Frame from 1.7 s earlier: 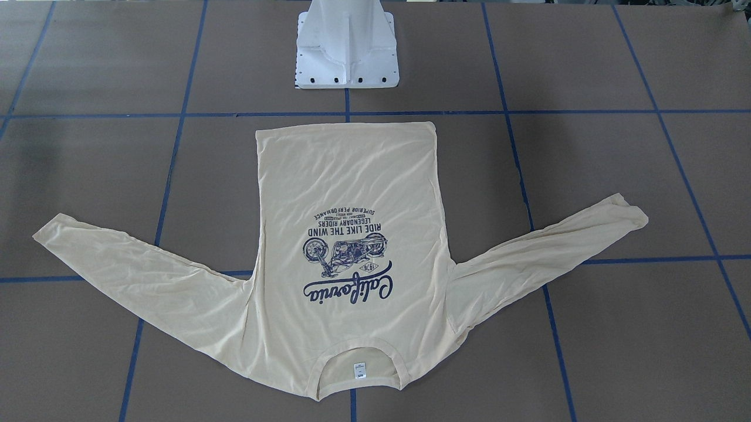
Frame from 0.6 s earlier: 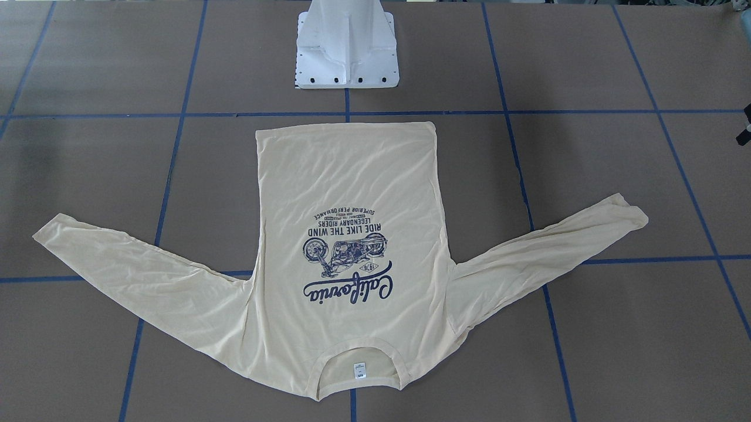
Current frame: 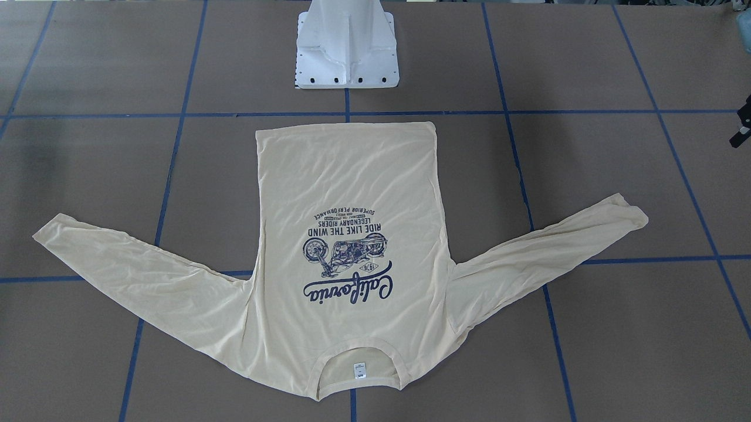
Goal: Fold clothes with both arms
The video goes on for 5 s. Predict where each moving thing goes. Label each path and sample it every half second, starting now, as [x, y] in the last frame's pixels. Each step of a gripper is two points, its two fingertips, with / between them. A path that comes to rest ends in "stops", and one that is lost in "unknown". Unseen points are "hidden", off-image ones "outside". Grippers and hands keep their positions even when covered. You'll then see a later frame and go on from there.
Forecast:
cream long-sleeve shirt: [345, 265] [345, 265] [345, 265] [345, 265] [345, 265] [345, 265] [345, 265] [351, 265] [357, 265] [363, 265] [372, 262]
robot's right gripper: outside [5, 216]/outside [38, 242]/outside [53, 241]/[17, 239] [54, 236]/[23, 234] [46, 236]/[43, 236] [40, 228]/[39, 228] [46, 211]/[46, 211] [169, 237]/[169, 237] [297, 262]/[296, 262] [379, 251]/[379, 251]

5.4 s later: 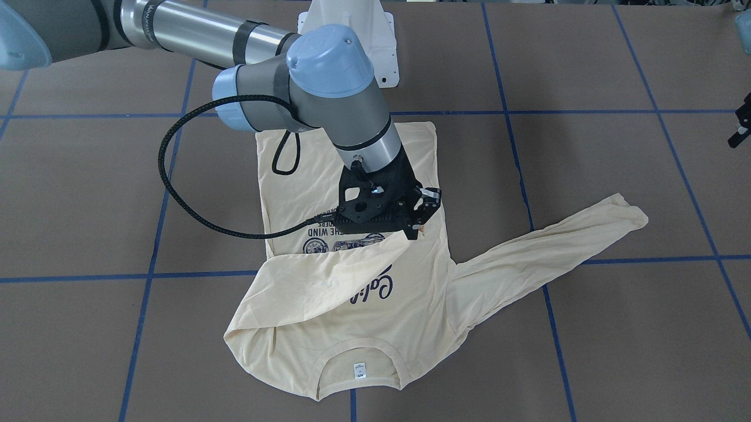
robot's left gripper: outside/[734, 147] outside/[732, 147] outside/[732, 147] outside/[732, 148] outside/[732, 148] outside/[727, 164] [714, 218]/[675, 203] [665, 222]/[636, 209] [655, 224]/[631, 213] [654, 230]/[632, 221] [651, 229]/[634, 223]
robot's right gripper: [413, 236]/[413, 236] [433, 224]/[433, 225] [442, 222]/[442, 222] [453, 207]/[453, 207] [466, 204]/[440, 211] [460, 200]/[412, 210] [326, 213]/[282, 217] [248, 228]/[207, 226] [223, 228]/[182, 224] stops

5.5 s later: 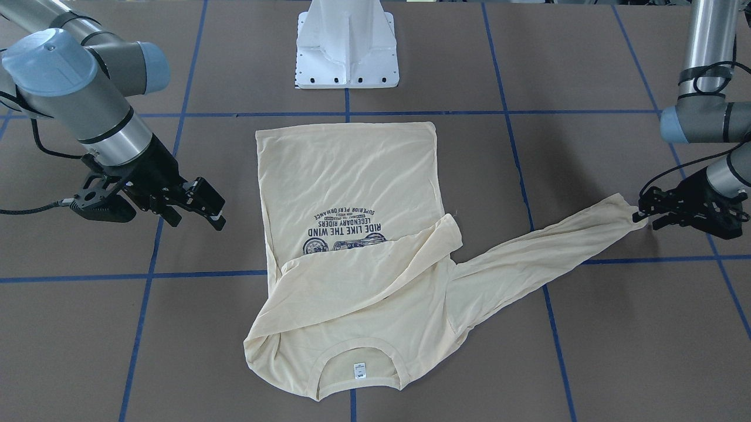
cream long-sleeve shirt: [383, 260] [383, 260] [383, 260] [377, 261] [370, 262] [364, 262] [360, 262] stops
robot's left gripper: [654, 228]/[634, 220] [651, 226]/[637, 220] [640, 221]/[640, 221] [617, 220]/[616, 220] [547, 239]/[546, 239] [441, 242]/[441, 242] [328, 242]/[327, 242] [293, 243]/[292, 243] [278, 246]/[278, 246] [261, 250]/[257, 249] [286, 256]/[243, 253]
robot's right gripper: [221, 227]/[180, 224] [221, 226]/[181, 223] [221, 225]/[180, 222] [206, 231]/[166, 227] [159, 244]/[119, 237] [77, 269]/[33, 261] [35, 284]/outside [33, 284]/outside [33, 285]/outside [33, 284]/outside [57, 277]/[15, 265]

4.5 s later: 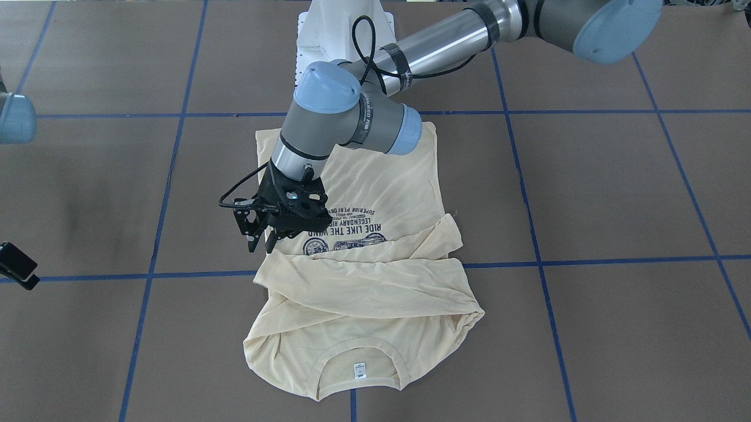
robot's left gripper: [261, 249]/[257, 249] [285, 256]/[243, 253] [368, 223]/[330, 215] [436, 206]/[400, 194] [446, 205]/[411, 194] [447, 206]/[411, 195] [447, 206]/[412, 196] [447, 206]/[412, 196] [448, 206]/[412, 196] [448, 205]/[412, 195] [457, 202]/[423, 195]
robot's right gripper: [33, 284]/outside [56, 277]/[13, 265] [168, 225]/[135, 212] [246, 167]/[219, 154] [273, 140]/[248, 127] [269, 138]/[246, 126] [270, 137]/[247, 125] [269, 137]/[249, 126] [268, 136]/[252, 127] [260, 132]/[260, 132] [250, 123]/[250, 123]

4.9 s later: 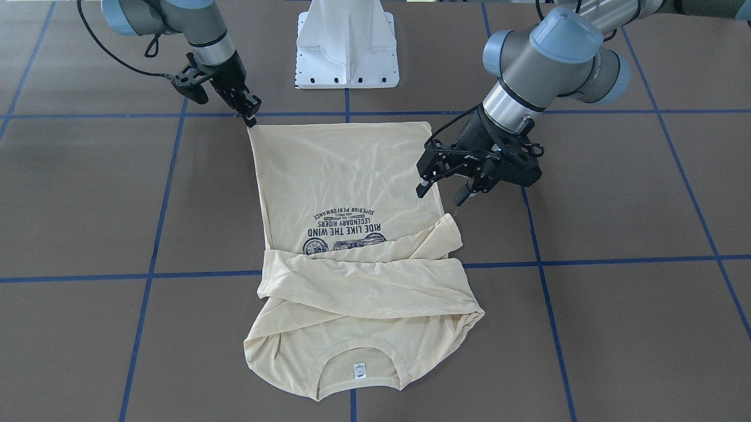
cream long-sleeve shirt: [356, 260] [347, 249] [341, 241] [339, 238] [337, 236] [337, 236] [337, 236] [336, 233] [335, 229] [334, 226] [334, 220]
robot's left gripper: [454, 204]/[419, 195] [465, 178]/[436, 175] [439, 129]/[415, 130] [424, 108]/[403, 110] [423, 108]/[404, 110] [423, 110]/[406, 112] [423, 112]/[407, 114] [412, 112]/[412, 112] [412, 109]/[412, 109] [413, 96]/[413, 96] [412, 85]/[412, 85]
robot's right gripper: [252, 125]/[252, 125] [246, 113]/[246, 113] [246, 97]/[246, 97] [248, 93]/[248, 93] [249, 93]/[249, 93] [248, 93]/[248, 93] [248, 93]/[248, 93] [248, 93]/[248, 93] [247, 93]/[247, 93] [242, 87]/[242, 87] [242, 81]/[242, 81]

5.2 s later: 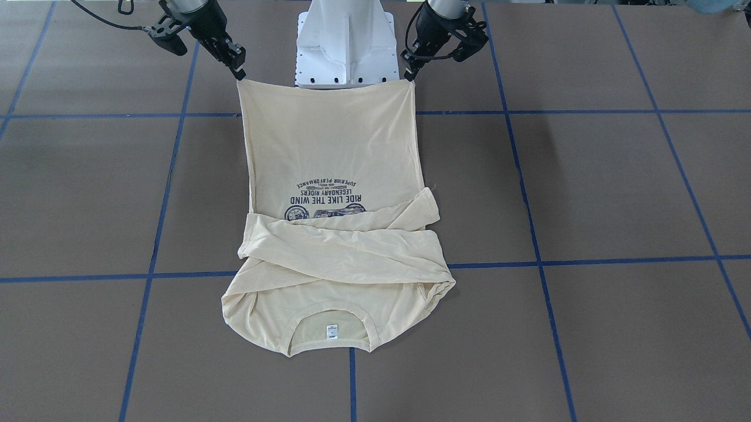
cream long-sleeve shirt: [333, 218] [334, 239] [335, 260] [336, 269] stops
robot's left gripper: [409, 81]/[409, 81] [429, 120]/[429, 120] [453, 188]/[453, 188] [458, 230]/[458, 230] [455, 271]/[455, 271] [460, 289]/[460, 289] [462, 295]/[462, 295] [465, 295]/[459, 299] [472, 298]/[462, 304] stops
robot's right gripper: [242, 78]/[242, 78] [231, 123]/[231, 123] [210, 205]/[210, 205] [201, 273]/[201, 273] [207, 306]/[207, 306] [222, 316]/[222, 316] [224, 316]/[224, 316] [234, 323]/[223, 311] [236, 306]/[213, 285] [242, 241]/[221, 223] [253, 214]/[233, 198]

